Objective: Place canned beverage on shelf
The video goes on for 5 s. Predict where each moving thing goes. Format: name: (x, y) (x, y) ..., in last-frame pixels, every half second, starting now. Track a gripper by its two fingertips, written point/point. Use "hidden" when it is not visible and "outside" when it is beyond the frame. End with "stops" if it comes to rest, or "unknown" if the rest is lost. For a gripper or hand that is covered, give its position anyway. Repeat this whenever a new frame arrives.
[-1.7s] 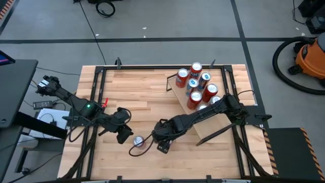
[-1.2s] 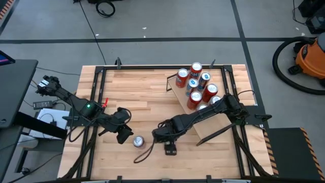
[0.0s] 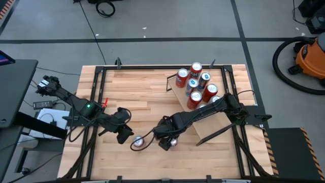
red soda can: (173, 142) (174, 142) (175, 141) (178, 139) (182, 136) (187, 133) (198, 128) (207, 126) (210, 126) (213, 123) (218, 120)
robot's right gripper: (166, 143)/(174, 132) (167, 144)/(175, 134) (169, 145)/(175, 136) (174, 144)/(177, 134) (177, 143)/(179, 132) (184, 137)/(186, 126) (200, 130)/(202, 119) (209, 127)/(211, 117) (211, 129)/(212, 118) (220, 125)/(222, 116) (223, 121)/(225, 112)

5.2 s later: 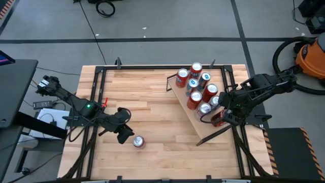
robot's left gripper: (132, 131)/(134, 134) (132, 131)/(134, 134) (132, 131)/(134, 134) (132, 131)/(134, 134) (132, 131)/(134, 134) (132, 131)/(134, 134) (132, 131)/(134, 134) (144, 134)/(143, 137) (145, 132)/(144, 135) (139, 126)/(140, 130) (136, 137)/(136, 149)
robot's right gripper: (223, 121)/(224, 111) (224, 122)/(226, 112) (226, 119)/(228, 110) (224, 120)/(227, 109) (224, 120)/(227, 109) (223, 118)/(226, 108) (222, 113)/(225, 103) (216, 107)/(214, 98) (193, 111)/(190, 99) (173, 118)/(171, 105) (169, 117)/(167, 104)

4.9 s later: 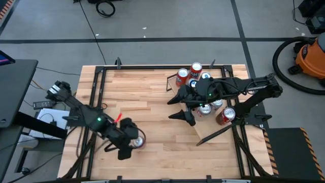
red soda can: (139, 142) hidden hidden hidden hidden (144, 141) (147, 142) (148, 143) (148, 143) (150, 144) (152, 145)
robot's left gripper: (136, 136)/(136, 147) (140, 136)/(135, 150) (142, 136)/(136, 150) (141, 136)/(140, 148) (139, 134)/(146, 142) (140, 134)/(149, 142) (142, 130)/(149, 141) (144, 131)/(145, 145) (142, 136)/(141, 151) (143, 144)/(143, 158) (145, 149)/(146, 163)

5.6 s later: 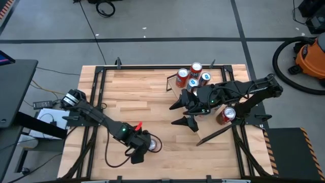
red soda can: (152, 145) (152, 145) (153, 144) (153, 140) (153, 134) (156, 136) (160, 137) (162, 139) (163, 142) (164, 144) hidden
robot's left gripper: (142, 142)/(143, 155) (151, 137)/(150, 151) (154, 139)/(153, 152) (153, 135)/(157, 144) (149, 126)/(156, 133) (150, 124)/(159, 132) (155, 131)/(161, 143) (159, 137)/(163, 149) (152, 133)/(157, 146) (142, 124)/(147, 138) (137, 119)/(142, 132)
robot's right gripper: (171, 123)/(170, 109) (171, 122)/(170, 109) (170, 121)/(170, 107) (170, 121)/(170, 107) (171, 122)/(169, 108) (171, 122)/(170, 108) (172, 122)/(170, 108) (175, 125)/(173, 111) (177, 136)/(174, 122) (171, 149)/(168, 135) (162, 155)/(160, 140)

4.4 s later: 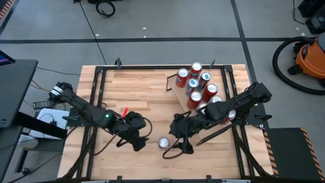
red soda can: (164, 144) hidden hidden hidden hidden hidden hidden hidden (188, 136) (195, 132) (203, 128)
robot's left gripper: (145, 126)/(150, 139) (138, 119)/(143, 133) (136, 117)/(141, 130) (136, 116)/(141, 129) (135, 116)/(141, 128) stops
robot's right gripper: (172, 147)/(170, 133) (164, 154)/(162, 139) (161, 152)/(158, 138) (164, 152)/(160, 137) (164, 151)/(160, 136) (164, 150)/(160, 138) (163, 149)/(159, 138) (172, 144)/(169, 131) (188, 140)/(185, 127) (200, 134)/(197, 121) (206, 133)/(203, 120)

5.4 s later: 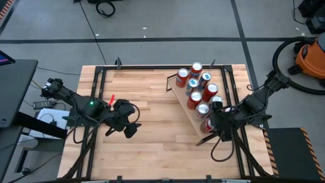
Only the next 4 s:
robot's left gripper: (135, 112)/(141, 124) (135, 112)/(141, 124) (135, 112)/(141, 124) (135, 112)/(141, 124) (135, 112)/(141, 124) (139, 112)/(146, 123) (144, 108)/(150, 118) (142, 105)/(147, 113) (148, 111)/(150, 116)
robot's right gripper: (209, 132)/(206, 119) (211, 133)/(207, 119) (212, 133)/(209, 117) (217, 134)/(213, 118) (218, 127)/(213, 111) (220, 110)/(218, 97) (228, 85)/(227, 74) (229, 81)/(228, 74) (231, 78)/(230, 73)

